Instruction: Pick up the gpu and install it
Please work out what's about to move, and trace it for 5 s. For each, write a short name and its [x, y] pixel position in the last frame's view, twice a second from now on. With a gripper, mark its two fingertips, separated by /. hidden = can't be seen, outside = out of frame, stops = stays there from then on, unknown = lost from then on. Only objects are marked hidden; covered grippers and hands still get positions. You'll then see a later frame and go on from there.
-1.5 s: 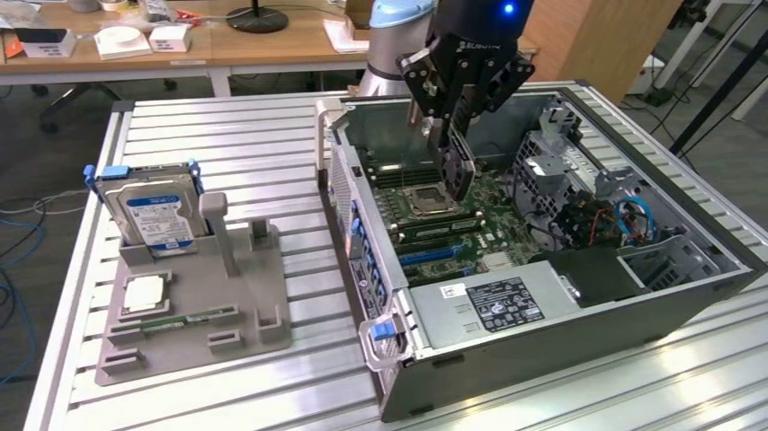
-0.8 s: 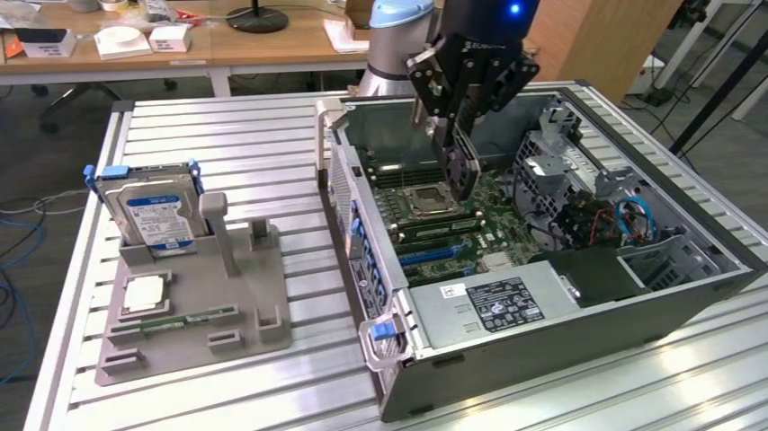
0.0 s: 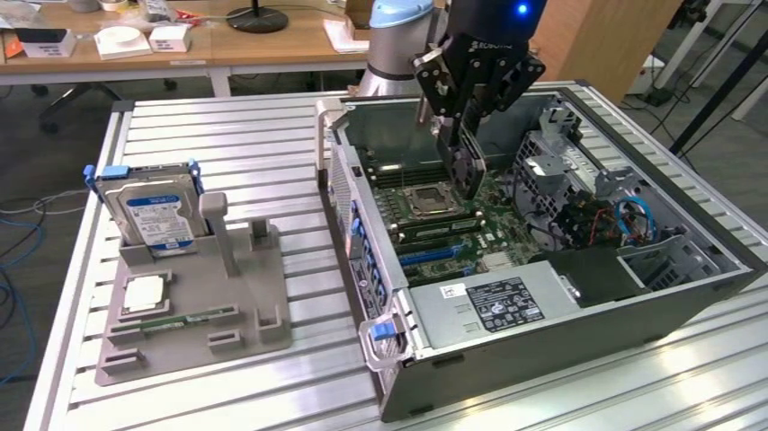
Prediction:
graphics card with black cooler: [452, 140] [456, 139] [460, 138] [464, 137] [468, 136] [471, 135] [475, 134] [479, 133] [483, 133] [486, 132] [490, 131]
gripper: [462, 141]/[449, 142] [464, 141]/[451, 142] [468, 140]/[455, 141] [472, 140]/[459, 141] [476, 139]/[463, 141] [480, 139]/[467, 140] [484, 139]/[471, 140] [488, 138]/[475, 139] [492, 138]/[479, 139] [495, 137]/[483, 138] [499, 137]/[486, 138]

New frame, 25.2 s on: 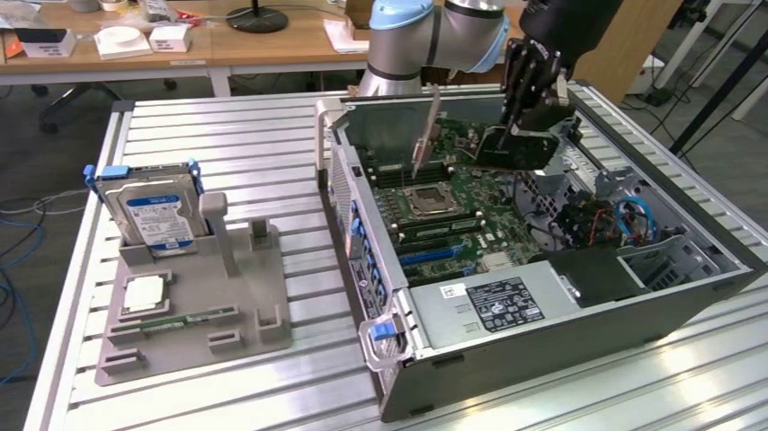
graphics card with black cooler: [485, 142] [485, 143] [485, 145] [485, 146] [485, 146] [485, 147] [484, 149] [483, 151] [482, 154] stops

